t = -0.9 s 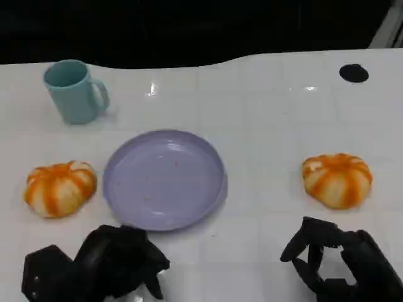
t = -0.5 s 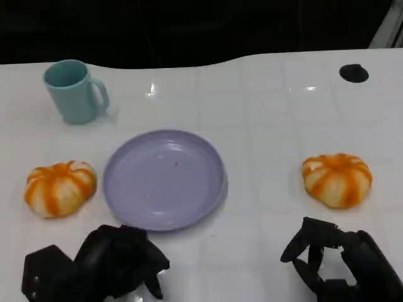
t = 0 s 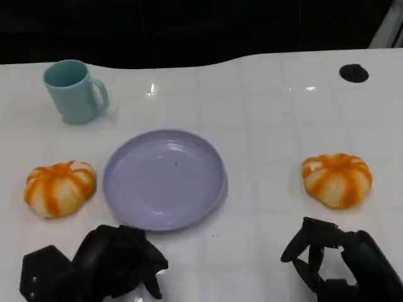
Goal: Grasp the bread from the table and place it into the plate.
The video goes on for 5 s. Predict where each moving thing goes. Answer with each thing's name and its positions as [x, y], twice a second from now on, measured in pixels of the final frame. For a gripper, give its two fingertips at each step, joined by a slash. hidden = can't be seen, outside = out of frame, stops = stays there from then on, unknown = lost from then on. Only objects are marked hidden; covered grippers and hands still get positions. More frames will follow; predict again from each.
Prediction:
orange-striped bread roll: [337, 181] [337, 181] [337, 181] [337, 181] [337, 181] [336, 179] [337, 176] [335, 170] [302, 158] [262, 156] [223, 164]
left gripper: [159, 298]/[167, 266] [160, 298]/[167, 266] [162, 298]/[169, 265] [163, 298]/[170, 265] [164, 298]/[171, 266] [164, 299]/[171, 267] [164, 301]/[171, 269] [165, 301]/[172, 269] [166, 301]/[173, 269] stops
right gripper: [293, 259]/[282, 259] [297, 242]/[282, 225] [318, 223]/[305, 180] [329, 213]/[316, 152] [326, 218]/[314, 155] [327, 207]/[317, 148] [323, 194]/[313, 163] [320, 194]/[315, 167] [290, 184]/[284, 158] [253, 181]/[243, 152] [218, 185]/[202, 149]

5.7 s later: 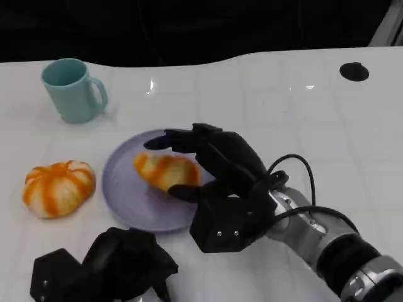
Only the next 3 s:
orange-striped bread roll: [168, 174] [161, 193] stops
left gripper: [169, 301]/[177, 270] [169, 301]/[177, 270] [169, 299]/[176, 267] [167, 299]/[176, 267] [165, 299]/[173, 267] [162, 299]/[170, 267] [159, 299]/[167, 267]
right gripper: [169, 190]/[144, 145] [181, 196]/[156, 143] [234, 206]/[213, 152] [261, 218]/[243, 189] [276, 230]/[260, 211] [291, 243]/[277, 234] [302, 252]/[290, 252]

